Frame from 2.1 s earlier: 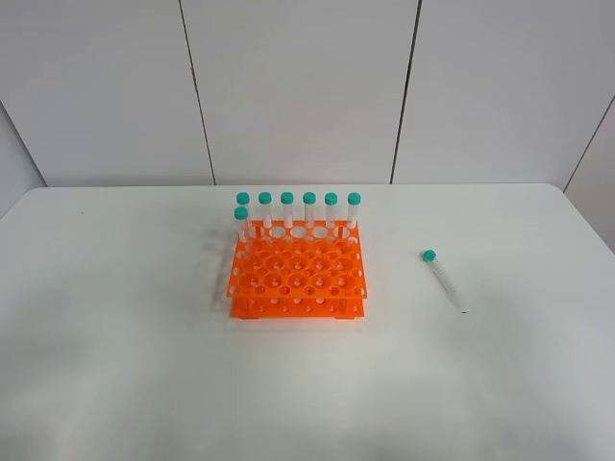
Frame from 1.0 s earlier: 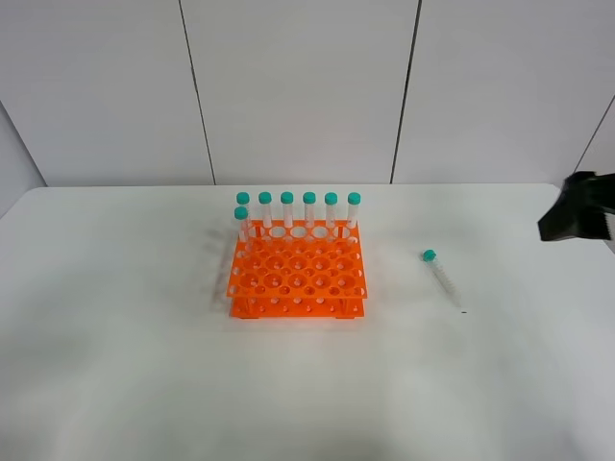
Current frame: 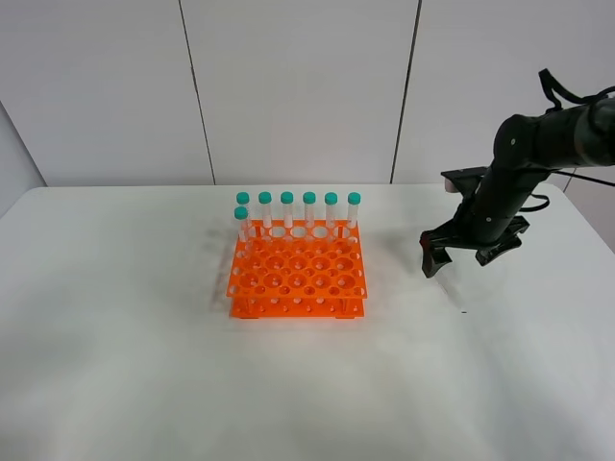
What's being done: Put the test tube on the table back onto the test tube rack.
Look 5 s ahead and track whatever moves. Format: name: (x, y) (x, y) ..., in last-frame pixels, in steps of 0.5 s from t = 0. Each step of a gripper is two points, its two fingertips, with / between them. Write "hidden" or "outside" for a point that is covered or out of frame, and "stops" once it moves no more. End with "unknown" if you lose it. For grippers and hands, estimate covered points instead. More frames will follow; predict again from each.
clear test tube with green cap: (444, 279) (444, 279) (444, 279) (457, 252) (494, 214) (494, 245) (423, 248) (364, 239) (335, 244) (312, 258) (311, 258)
left gripper: outside outside outside outside outside outside outside outside outside (242, 157)/(216, 179) (299, 193)/(269, 210)
right gripper: (429, 277)/(481, 264) (423, 286)/(475, 276) (429, 292)/(466, 286) (456, 266)/(468, 263) (489, 230)/(499, 226) (485, 262)/(495, 259) (410, 266)/(422, 268) (359, 259)/(376, 270) (332, 263)/(352, 272) (309, 277)/(331, 277) (308, 278)/(331, 278)

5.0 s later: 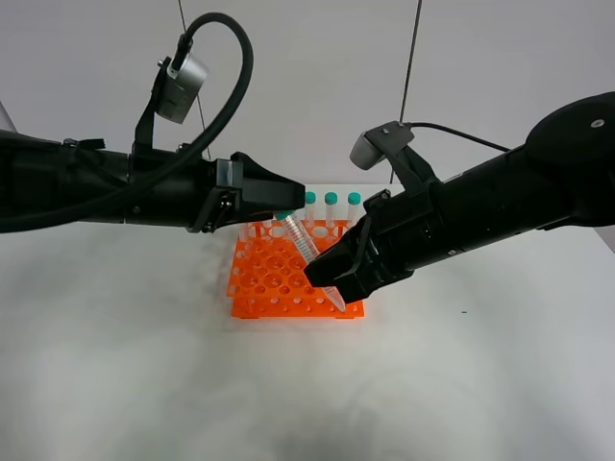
left gripper: (304, 196)/(273, 212) (316, 192)/(282, 210) (311, 196)/(287, 208) (307, 200)/(293, 206) stops
right gripper: (308, 278)/(331, 278) (309, 272)/(330, 272) (306, 272)/(328, 272) (303, 272)/(326, 272) (296, 273)/(326, 265) (300, 251)/(333, 237) (411, 205)/(452, 191) (457, 220)/(518, 208) (503, 236)/(584, 226) (546, 336)/(613, 327) (591, 384)/(613, 394)

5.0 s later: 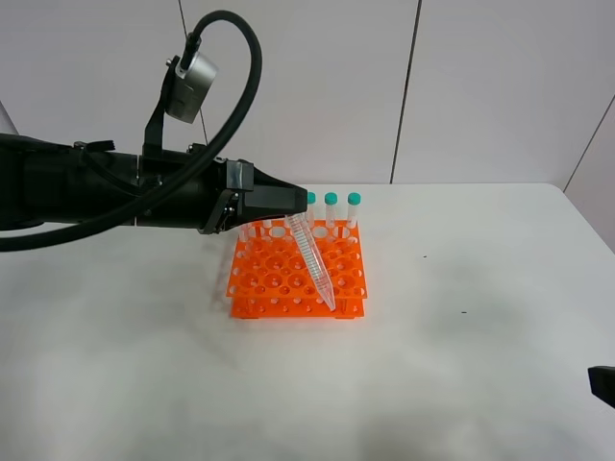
clear test tube with green cap: (310, 255) (310, 255) (309, 253) (309, 252) (261, 191) (241, 172) (248, 193) (256, 214) (267, 221) (264, 221) (264, 225)
left gripper: (307, 201)/(295, 206) (306, 201)/(294, 206) (305, 199)/(294, 204) (305, 197)/(293, 202) (253, 133)/(242, 141) (236, 120)/(226, 123) (253, 158)/(244, 146) (269, 195)/(262, 170) (283, 198)/(272, 177) (279, 198)/(267, 179) (280, 204)/(267, 185)

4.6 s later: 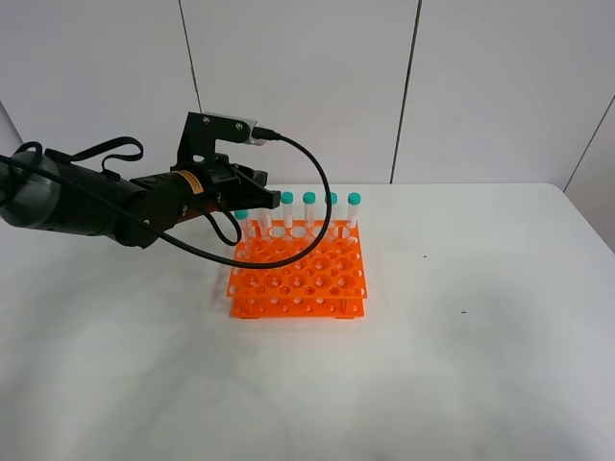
clear test tube with green cap: (263, 222) (264, 227) (265, 230) (265, 234) stops
left gripper: (279, 200)/(266, 181) (280, 206)/(268, 187) (282, 211)/(269, 191) (284, 220)/(271, 200) (285, 225)/(272, 205) (285, 225)/(271, 205) (285, 225)/(271, 205) (286, 225)/(275, 205) (287, 225)/(278, 206) (294, 214)/(288, 195) (272, 156)/(256, 137)

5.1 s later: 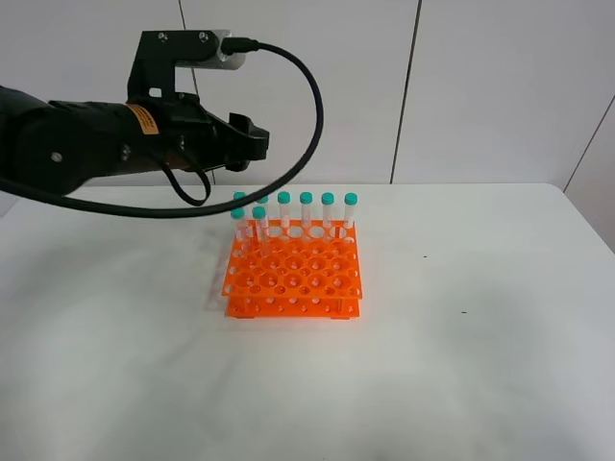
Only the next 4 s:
left gripper: (267, 146)/(250, 128) (210, 198)/(219, 169) (106, 226)/(143, 215) (26, 259)/(80, 259) outside outside outside outside outside

